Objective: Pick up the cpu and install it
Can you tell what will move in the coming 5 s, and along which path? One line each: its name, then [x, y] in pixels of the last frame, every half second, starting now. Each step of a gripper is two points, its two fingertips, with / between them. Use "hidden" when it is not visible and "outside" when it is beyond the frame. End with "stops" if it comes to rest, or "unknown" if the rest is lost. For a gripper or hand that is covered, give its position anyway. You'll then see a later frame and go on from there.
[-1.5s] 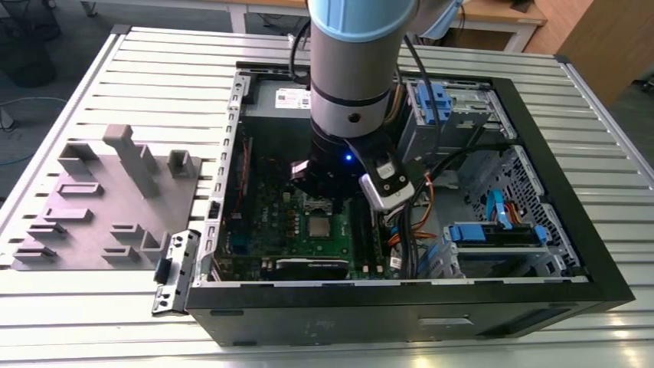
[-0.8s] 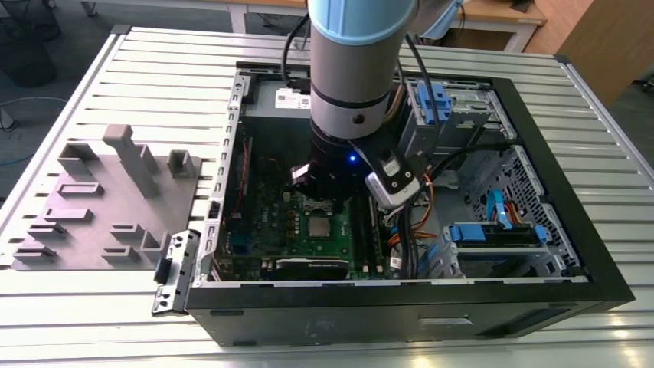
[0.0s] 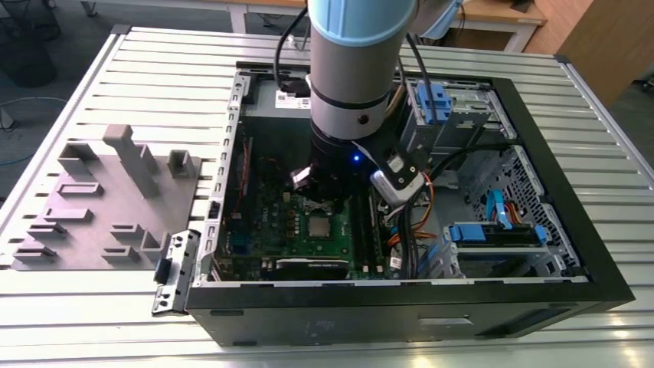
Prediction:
gripper: [341, 212]/[340, 212] [341, 212]/[340, 212] [341, 212]/[340, 212] [341, 212]/[340, 212] [340, 211]/[340, 212] [340, 211]/[340, 212] [341, 210]/[341, 211] [345, 209]/[345, 209] [351, 208]/[351, 208] stops

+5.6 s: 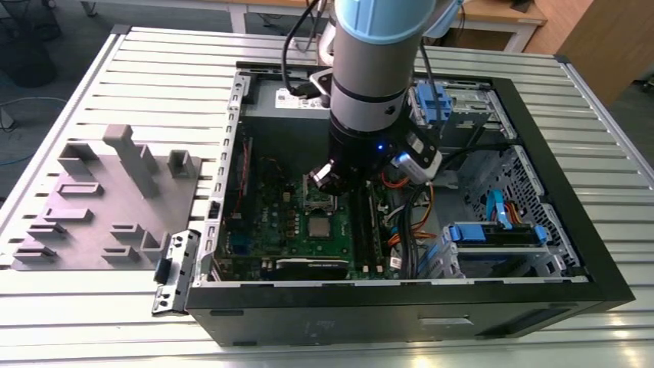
gripper: [353, 202]/[353, 203] [352, 199]/[352, 199] [351, 198]/[351, 198] [348, 198]/[347, 198] [346, 197]/[346, 197] stops

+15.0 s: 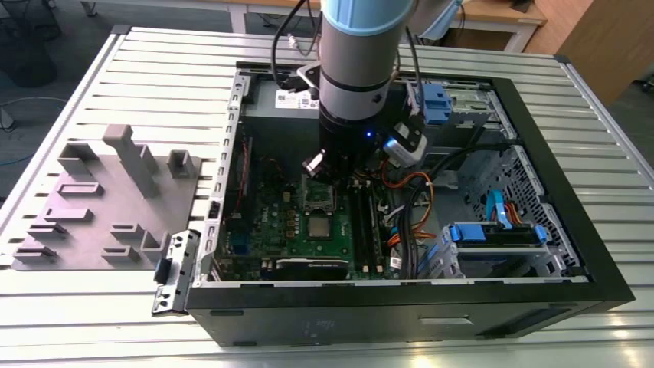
gripper: [344, 190]/[343, 190] [344, 192]/[344, 192] [345, 194]/[345, 194] [347, 197]/[346, 197] [349, 200]/[349, 201] [351, 204]/[351, 204] [353, 208]/[353, 209] [353, 208]/[353, 208] [353, 206]/[353, 206] [352, 201]/[352, 201] [351, 196]/[351, 196]

